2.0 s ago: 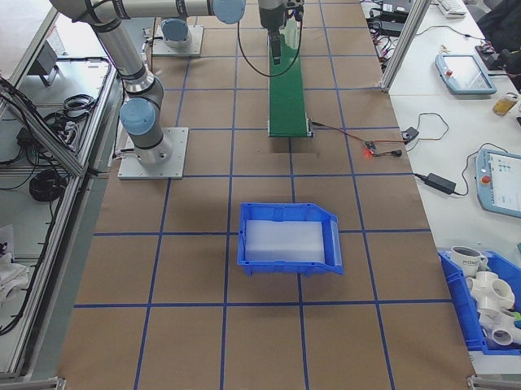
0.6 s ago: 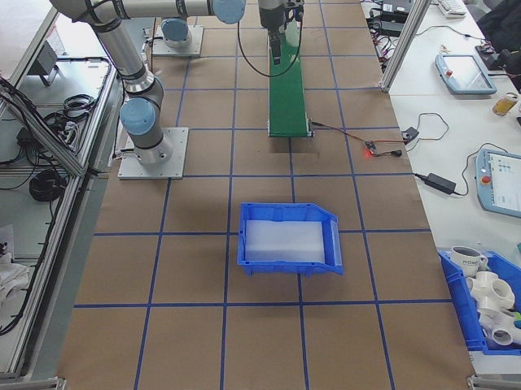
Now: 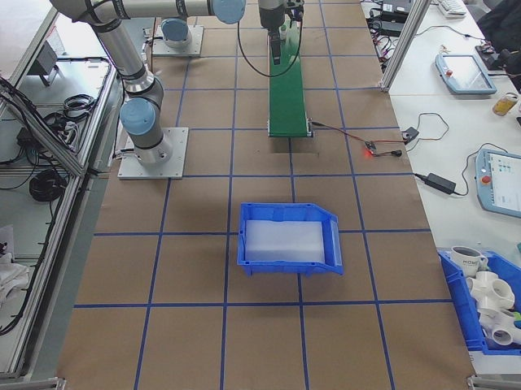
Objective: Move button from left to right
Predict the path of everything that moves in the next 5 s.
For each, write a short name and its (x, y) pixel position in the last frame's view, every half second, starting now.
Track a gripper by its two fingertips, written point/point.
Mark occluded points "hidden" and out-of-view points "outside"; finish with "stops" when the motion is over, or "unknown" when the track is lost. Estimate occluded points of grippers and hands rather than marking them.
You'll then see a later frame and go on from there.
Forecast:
green push button with white base: (282, 36) hidden hidden hidden hidden hidden hidden (285, 80) (285, 88) (285, 96) (288, 105)
black robot gripper: (277, 65)/(277, 61) (279, 72)/(279, 68) (282, 80)/(282, 76) (286, 88)/(286, 84) (291, 97)/(291, 93) (293, 100)/(293, 96) (292, 98)/(292, 94) (290, 97)/(290, 92) (286, 96)/(286, 92) (286, 101)/(286, 97) (289, 110)/(289, 106)

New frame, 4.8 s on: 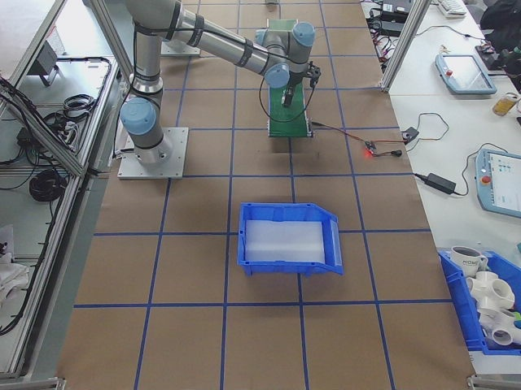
green push button with white base: (286, 101) (292, 111) (298, 122) (298, 149) (293, 191) (288, 233) (286, 241) stops
black robot gripper: (287, 106)/(287, 102) (294, 118)/(294, 114) (301, 129)/(301, 125) (302, 156)/(302, 152) (298, 199)/(297, 193) (293, 241)/(292, 235) (287, 235)/(287, 229) (281, 218)/(281, 211) (276, 197)/(276, 189) (277, 134)/(277, 128) (277, 71)/(277, 66)

